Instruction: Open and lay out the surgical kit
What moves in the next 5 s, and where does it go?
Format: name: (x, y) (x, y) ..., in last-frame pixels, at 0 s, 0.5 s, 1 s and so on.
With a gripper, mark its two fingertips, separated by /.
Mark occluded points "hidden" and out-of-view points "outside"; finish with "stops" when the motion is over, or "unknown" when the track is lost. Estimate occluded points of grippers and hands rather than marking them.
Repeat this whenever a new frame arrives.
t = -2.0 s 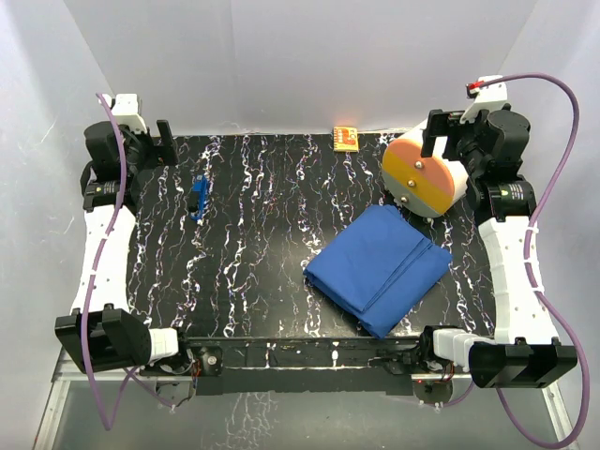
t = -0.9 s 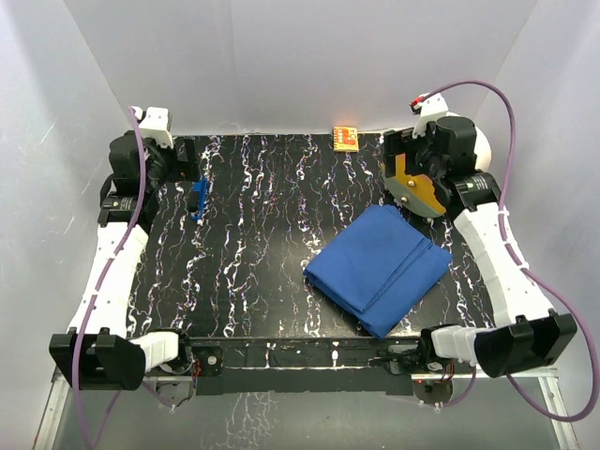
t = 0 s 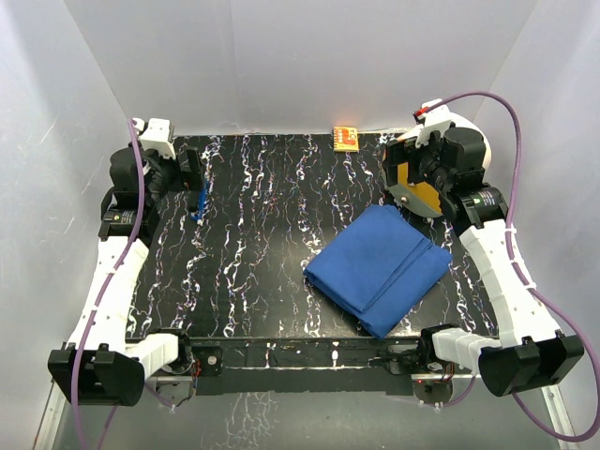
robot's left gripper: (168, 160)/(205, 165) (169, 161)/(206, 166) (169, 162)/(206, 166) (169, 162)/(206, 166) (169, 162)/(206, 166) (169, 162)/(206, 166) (169, 162)/(206, 166) (170, 162)/(206, 166) (191, 166)/(226, 177) (291, 219)/(302, 251) (364, 293)/(354, 326)
robot's right gripper: (383, 162)/(422, 150) (383, 164)/(421, 152) (383, 166)/(421, 154) (383, 166)/(421, 154) (383, 166)/(421, 154) (383, 166)/(421, 154) (383, 166)/(421, 154) (384, 168)/(421, 157) (389, 171)/(427, 161) (392, 185)/(428, 176) (395, 194)/(430, 184)

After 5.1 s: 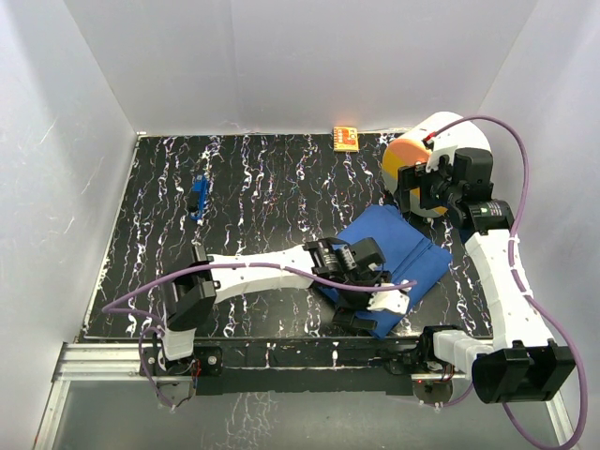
blue surgical drape: (378, 269) (378, 269) (374, 267) (353, 259) (313, 252) (291, 257) (287, 257) (283, 244) (281, 232) (279, 226) (279, 226)
robot's left gripper: (366, 298)/(356, 329) (364, 295)/(359, 314) (355, 280)/(355, 282) (276, 216)/(277, 217) (217, 238)/(219, 239) (187, 248)/(209, 268) (198, 208)/(225, 229) (188, 196)/(218, 208) (191, 200)/(220, 209) (184, 191)/(206, 199) (186, 189)/(198, 192)
robot's right gripper: (395, 194)/(430, 184) (393, 198)/(428, 188) (394, 200)/(429, 189) (391, 197)/(424, 185) (361, 227)/(388, 206) (352, 266)/(369, 238) (337, 319)/(338, 282) (338, 310)/(341, 275) (332, 276)/(340, 244) (320, 266)/(329, 233) (321, 266)/(332, 234)

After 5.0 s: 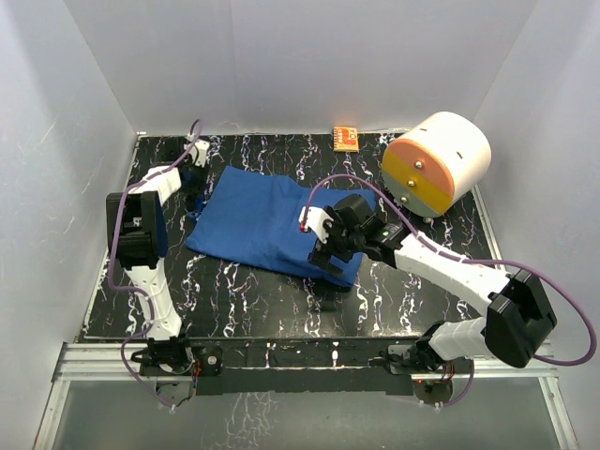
white cylindrical drawer box with orange and yellow front: (437, 164) (437, 164) (437, 164) (437, 164) (437, 164) (439, 163) (440, 162) (446, 158) stops
blue and black stapler: (196, 198) (182, 193) (174, 190) (174, 190) hidden hidden hidden hidden hidden hidden hidden
robot's left gripper: (187, 189)/(199, 193) (171, 182)/(183, 185) (159, 179)/(185, 182) (195, 171)/(218, 178) (220, 202)/(240, 213) (214, 199)/(235, 210) (213, 198)/(235, 210) (211, 201)/(233, 213) (206, 207)/(229, 217) (200, 207)/(223, 215) (190, 214)/(208, 219)
robot's right gripper: (321, 267)/(332, 234) (324, 259)/(338, 229) (338, 230)/(361, 207) (345, 240)/(369, 223) (332, 231)/(353, 218) (349, 214)/(371, 197) (383, 209)/(405, 189) (394, 207)/(415, 188) (306, 225)/(317, 196) (289, 264)/(296, 235) (295, 251)/(299, 241)

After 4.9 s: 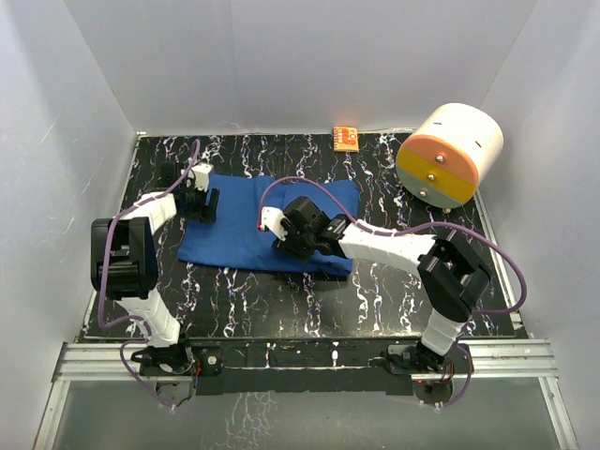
blue surgical drape: (272, 225) (273, 225) (287, 225) (293, 225) (306, 227) (304, 227) (291, 224) (284, 222) (283, 222) (283, 221) (282, 215)
robot's left gripper: (194, 213)/(214, 219) (188, 223)/(195, 225) (189, 226)/(191, 227) (187, 228)/(192, 230) (203, 222)/(210, 226) (201, 224)/(207, 228) (171, 226)/(177, 229) (176, 218)/(187, 222) (186, 203)/(201, 207) (187, 205)/(202, 209) (183, 196)/(196, 198)
robot's right gripper: (293, 253)/(298, 238) (330, 229)/(332, 226) (395, 237)/(400, 234) (415, 248)/(437, 236) (379, 238)/(397, 223) (367, 239)/(381, 224) (334, 227)/(346, 213) (347, 215)/(362, 202) (363, 205)/(381, 195) (369, 210)/(387, 201) (362, 196)/(379, 188)

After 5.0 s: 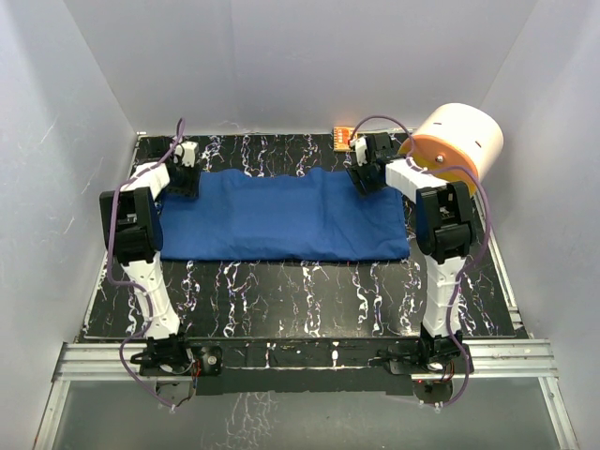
robot's left gripper: (183, 195)/(195, 197) (183, 189)/(195, 191) (184, 194)/(196, 196) (185, 196)/(197, 198) (185, 195)/(197, 197) (186, 187)/(199, 189) (194, 165)/(208, 172) (239, 185)/(245, 201) (249, 180)/(250, 202) (257, 174)/(257, 201) (260, 173)/(259, 198)
robot's right gripper: (362, 195)/(379, 187) (365, 189)/(382, 181) (372, 181)/(390, 173) (372, 182)/(384, 178) (373, 180)/(376, 180) (372, 173)/(374, 171) (345, 229)/(346, 226) (352, 245)/(353, 242) (353, 237)/(354, 234) (354, 242)/(355, 239) (365, 246)/(365, 242)

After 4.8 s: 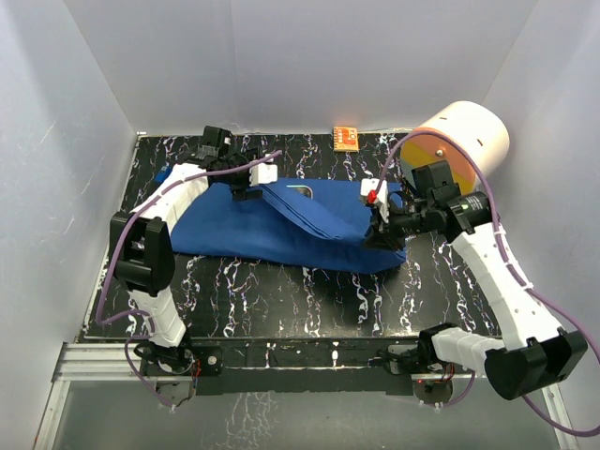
blue surgical drape: (287, 222) (286, 223) (285, 224) (285, 224) (284, 225) (283, 225) (281, 226) (278, 234) (277, 267) (279, 276) (281, 278)
robot's left gripper: (259, 170)/(259, 195) (263, 176)/(261, 199) (264, 178)/(262, 194) (264, 178)/(263, 188) (267, 184)/(267, 193) (263, 188)/(263, 189) (240, 211)/(240, 213) (216, 286)/(216, 288) (216, 286)/(215, 315) (216, 223)/(232, 251) (182, 196)/(204, 204)
robot's right gripper: (361, 245)/(361, 242) (366, 249)/(367, 246) (367, 250)/(367, 246) (367, 250)/(367, 246) (367, 249)/(367, 246) (368, 248)/(368, 244) (372, 248)/(373, 244) (388, 267)/(389, 263) (396, 282)/(404, 263) (380, 250)/(398, 230) (361, 215)/(381, 200)

